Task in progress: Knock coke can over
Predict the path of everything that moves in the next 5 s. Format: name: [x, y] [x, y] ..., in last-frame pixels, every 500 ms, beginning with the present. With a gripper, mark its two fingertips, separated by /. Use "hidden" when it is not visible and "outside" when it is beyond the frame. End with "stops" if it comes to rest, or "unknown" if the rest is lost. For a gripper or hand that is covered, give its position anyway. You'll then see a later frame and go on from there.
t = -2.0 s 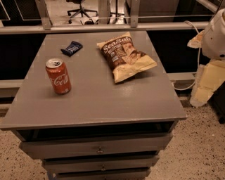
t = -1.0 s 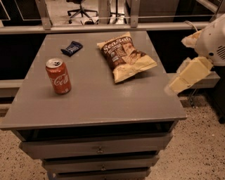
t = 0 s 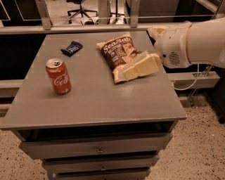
red Coca-Cola can: [59, 76] [59, 76] [59, 76] [59, 76] [59, 76] [59, 76] [59, 76] [57, 77] [56, 76] [59, 58] [81, 43]
robot gripper: [120, 76]/[149, 30] [114, 78]/[143, 32] [101, 88]/[130, 43] [81, 97]/[109, 55] [65, 102]/[94, 62] [54, 100]/[85, 62] [46, 97]/[80, 62] [46, 87]/[66, 67] [46, 83]/[61, 68] [52, 68]/[63, 49] [76, 54]/[81, 32]

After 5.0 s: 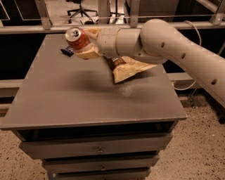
red Coca-Cola can: [81, 43] [88, 39] [90, 40] [89, 58] [87, 66] [86, 71] [85, 75] [86, 78] [86, 80] [85, 81] [93, 84]
robot gripper: [76, 54]/[81, 32] [87, 52]/[85, 27] [90, 53]/[83, 28] [94, 70]/[77, 49] [96, 77]/[76, 59] [96, 81]/[74, 66] [94, 83]/[73, 70] [95, 86]/[74, 73] [96, 87]/[74, 75] [95, 88]/[74, 76] [111, 94]/[62, 68]

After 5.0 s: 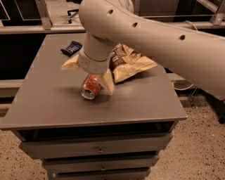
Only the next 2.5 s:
red Coca-Cola can: [93, 84] [99, 85] [101, 85] stops
robot gripper: [111, 94]/[62, 68] [111, 94]/[62, 68] [111, 94]/[63, 67] [112, 92]/[65, 65] [116, 89]/[70, 59] [119, 86]/[74, 55]

